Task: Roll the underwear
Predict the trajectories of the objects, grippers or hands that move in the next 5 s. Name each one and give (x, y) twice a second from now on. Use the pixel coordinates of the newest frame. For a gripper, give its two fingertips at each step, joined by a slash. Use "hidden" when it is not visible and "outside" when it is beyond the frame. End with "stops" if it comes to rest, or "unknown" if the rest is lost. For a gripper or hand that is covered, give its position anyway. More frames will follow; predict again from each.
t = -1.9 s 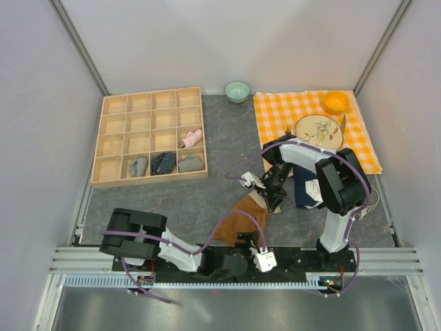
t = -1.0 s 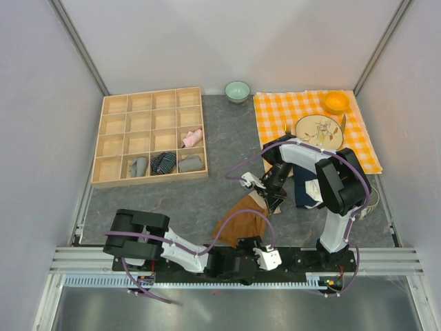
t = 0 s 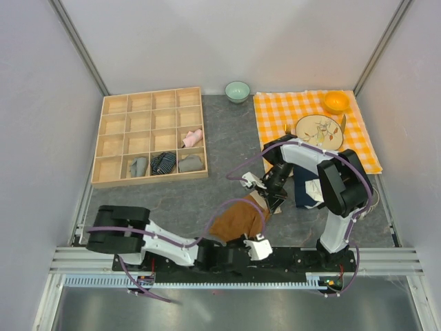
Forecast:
brown underwear: (243, 218) (240, 210) (232, 207) (225, 205) (226, 207) (228, 208) (233, 208) (233, 208) (233, 208) (232, 206) (230, 204)
robot's left gripper: (250, 242)/(250, 242) (230, 222)/(230, 222) (214, 212)/(214, 212) (204, 204)/(215, 208) (201, 196)/(207, 197) (223, 187)/(227, 190) (234, 187)/(238, 189) (242, 188)/(245, 189) (245, 188)/(246, 189) (244, 188)/(245, 188) (241, 186)/(244, 187)
robot's right gripper: (270, 212)/(270, 211) (262, 202)/(261, 201) (248, 194)/(248, 194) (248, 198)/(247, 198) (252, 203)/(251, 202) (255, 204)/(255, 204) (261, 206)/(261, 205) (262, 205)/(262, 204) (257, 195)/(256, 194) (251, 189)/(251, 188) (249, 187)/(248, 186)

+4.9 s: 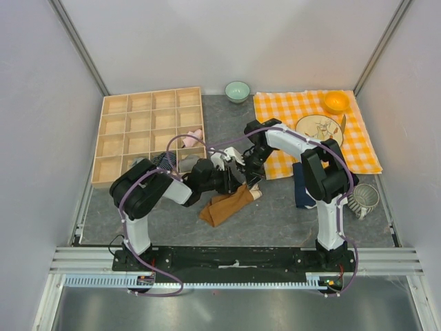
brown underwear: (230, 204) (230, 202) (230, 201) (230, 200) (229, 199) (229, 198) (229, 197) (237, 200) (244, 202) (247, 198) (247, 196)
robot's left gripper: (242, 187)/(244, 187) (234, 181)/(240, 182) (220, 185)/(226, 187) (232, 204)/(236, 208) (226, 202)/(230, 205) (225, 202)/(230, 205) (222, 202)/(228, 204) (218, 205)/(224, 207) (214, 200)/(222, 202) (226, 182)/(235, 186) (215, 173)/(230, 180)
robot's right gripper: (249, 187)/(249, 187) (251, 188)/(251, 187) (250, 188)/(250, 187) (247, 187)/(247, 184) (246, 181)/(247, 177) (238, 174)/(239, 167) (244, 184)/(237, 168) (236, 188)/(232, 180) (257, 199)/(257, 198) (257, 200)/(259, 197) (260, 183)/(266, 175)

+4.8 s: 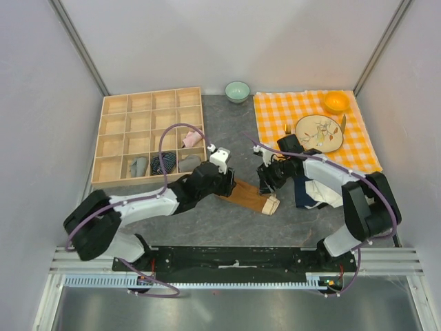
brown underwear: (248, 197) (246, 196) (245, 195) (245, 194) (249, 189) (254, 194) (260, 202) (260, 201) (263, 198) (265, 196) (266, 194)
robot's left gripper: (224, 178)/(235, 183) (202, 177)/(218, 185) (195, 189)/(210, 197) (196, 195)/(211, 203) (211, 209)/(221, 219) (231, 236)/(235, 255) (251, 225)/(256, 244) (262, 223)/(265, 233) (264, 221)/(264, 221) (260, 219)/(260, 219) (261, 213)/(261, 213)
robot's right gripper: (259, 193)/(265, 187) (262, 183)/(262, 163) (276, 224)/(262, 211) (274, 213)/(261, 201) (269, 210)/(265, 206) (268, 226)/(266, 224) (266, 231)/(264, 229) (266, 230)/(264, 227) (268, 226)/(266, 222) (272, 200)/(270, 193) (279, 228)/(270, 216)

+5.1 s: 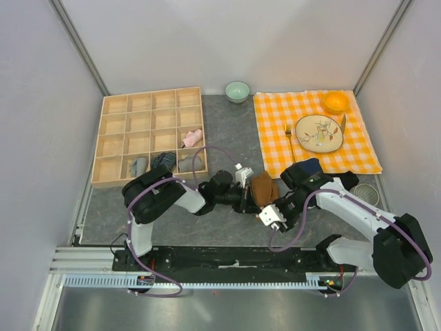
brown underwear: (266, 193) (266, 191) (266, 188) (270, 194) (274, 201) (279, 205) (279, 197) (276, 197) (277, 196) (282, 203) (286, 210)
robot's left gripper: (261, 212)/(261, 212) (262, 210)/(263, 210) (239, 213)/(243, 217) (255, 231)/(256, 245) (269, 227)/(270, 236) (274, 221)/(274, 221) (271, 207)/(271, 207) (272, 207)/(272, 207) (258, 202)/(265, 205) (264, 225)/(266, 241) (276, 209)/(278, 226)
robot's right gripper: (277, 229)/(269, 216) (275, 220)/(268, 210) (270, 215)/(267, 210) (273, 228)/(270, 225) (274, 230)/(272, 226) (290, 213)/(285, 193) (295, 220)/(288, 200) (287, 216)/(280, 199) (283, 208)/(282, 205) (287, 213)/(286, 210) (290, 218)/(288, 215)

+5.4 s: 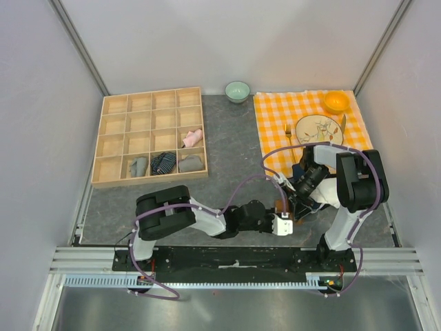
brown underwear: (289, 210) (291, 206) (289, 205) (287, 206) (287, 206) (286, 206) (272, 200) (245, 184) (213, 161) (190, 150) (167, 138)
robot's left gripper: (283, 219)/(283, 219) (283, 213)/(283, 213) (283, 210)/(283, 210) (276, 207)/(285, 214) (274, 201)/(284, 211) (282, 207)/(283, 208) (270, 215)/(270, 215) (242, 200)/(242, 200) (204, 164)/(204, 164) (167, 142)/(167, 142) (164, 138)/(164, 138)
robot's right gripper: (293, 221)/(290, 215) (310, 200)/(308, 187) (300, 219)/(295, 206) (290, 211)/(289, 206) (290, 211)/(289, 207) (290, 211)/(288, 207) (290, 199)/(289, 183) (280, 188)/(283, 171) (281, 186)/(287, 169) stops

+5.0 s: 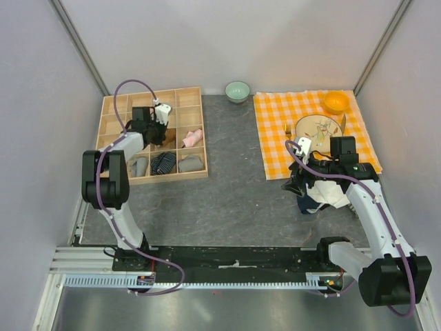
white underwear: (328, 192) (328, 192) (328, 192) (328, 192) (328, 192) (328, 192) (328, 192) (328, 192) (300, 188) (272, 184) (244, 180)
robot's left gripper: (164, 138)/(164, 138) (156, 136)/(166, 139) (143, 123)/(161, 126) (150, 151)/(170, 156) (160, 160)/(179, 169) (163, 161)/(182, 171) (166, 163)/(184, 175) stops
robot's right gripper: (282, 186)/(288, 168) (282, 186)/(289, 168) (283, 185)/(291, 167) (297, 169)/(313, 154) (304, 148)/(326, 143) (317, 143)/(342, 143) (311, 163)/(333, 154) (309, 183)/(320, 174) (321, 182)/(321, 182) (293, 159)/(293, 159) (245, 157)/(245, 157)

